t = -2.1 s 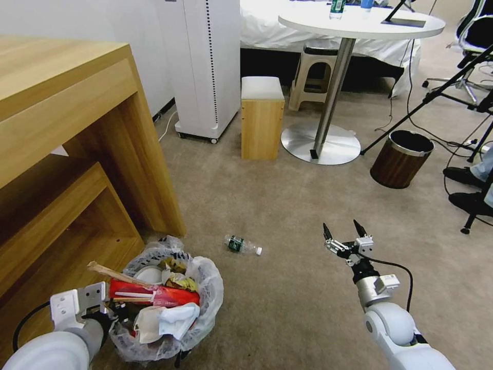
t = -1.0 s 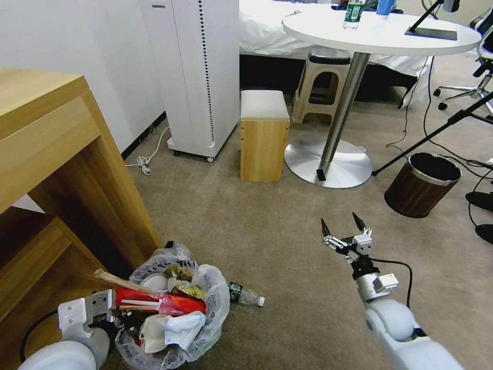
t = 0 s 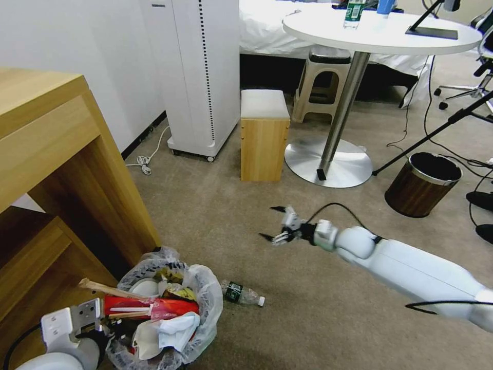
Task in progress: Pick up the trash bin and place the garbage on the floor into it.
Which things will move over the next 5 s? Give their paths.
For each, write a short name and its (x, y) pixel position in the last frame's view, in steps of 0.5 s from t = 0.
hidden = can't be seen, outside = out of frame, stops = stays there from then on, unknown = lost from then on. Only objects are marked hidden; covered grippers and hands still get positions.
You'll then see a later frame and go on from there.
trash bin with plastic liner: (164, 313) (159, 316) (159, 319) (160, 322) (163, 324) (166, 323) (167, 322) (168, 322) (169, 322) (168, 322) (166, 318)
plastic bottle with green label: (242, 295) (242, 295) (242, 295) (242, 295) (242, 295) (242, 295) (240, 295) (242, 293) (245, 290) (247, 273) (238, 216)
robot's left gripper: (116, 322) (109, 327) (111, 333) (112, 336) (115, 336) (119, 334) (121, 333) (122, 332) (123, 333) (122, 332) (119, 329)
robot's right gripper: (268, 223) (255, 256) (259, 266) (243, 272) (232, 287) (239, 290) (238, 293) (237, 294) (240, 287) (242, 272) (232, 215)

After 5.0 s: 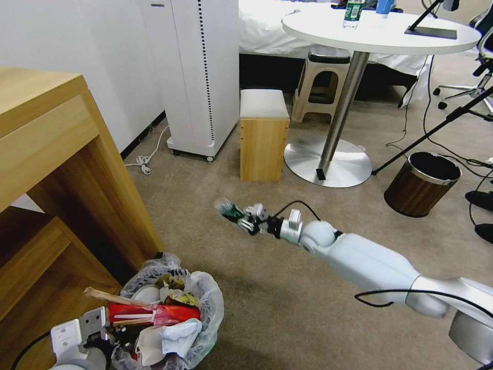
trash bin with plastic liner: (166, 318) (169, 318) (166, 319) (166, 320) (166, 319) (166, 319) (169, 321) (178, 323) (189, 316) (191, 310) (193, 301)
plastic bottle with green label: (238, 216) (171, 232) (133, 285) (154, 299) (162, 305) (160, 299) (164, 297) (174, 299) (186, 292) (190, 284) (194, 275)
robot's left gripper: (119, 329) (121, 329) (117, 331) (117, 330) (117, 331) (117, 332) (119, 333) (127, 333) (145, 324) (147, 310) (151, 294)
robot's right gripper: (232, 215) (165, 234) (130, 289) (153, 311) (155, 310) (152, 299) (157, 274) (204, 202) (286, 225) (313, 223) (328, 221)

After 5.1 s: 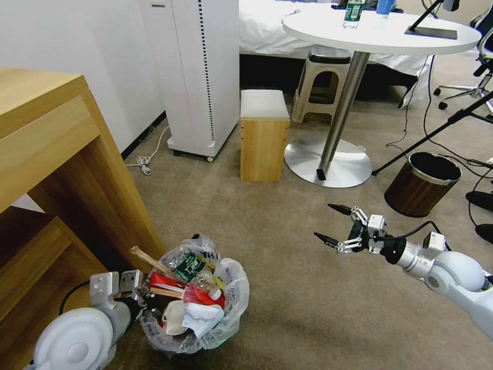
robot's left gripper: (151, 295) (156, 299) (156, 305) (158, 309) (157, 308) (148, 305) (126, 291) (110, 260) (96, 253) (93, 257) (100, 266)
robot's right gripper: (329, 222) (329, 224) (322, 229) (322, 233) (319, 233) (320, 235) (341, 220) (387, 210) (450, 236) (452, 246) (445, 253)

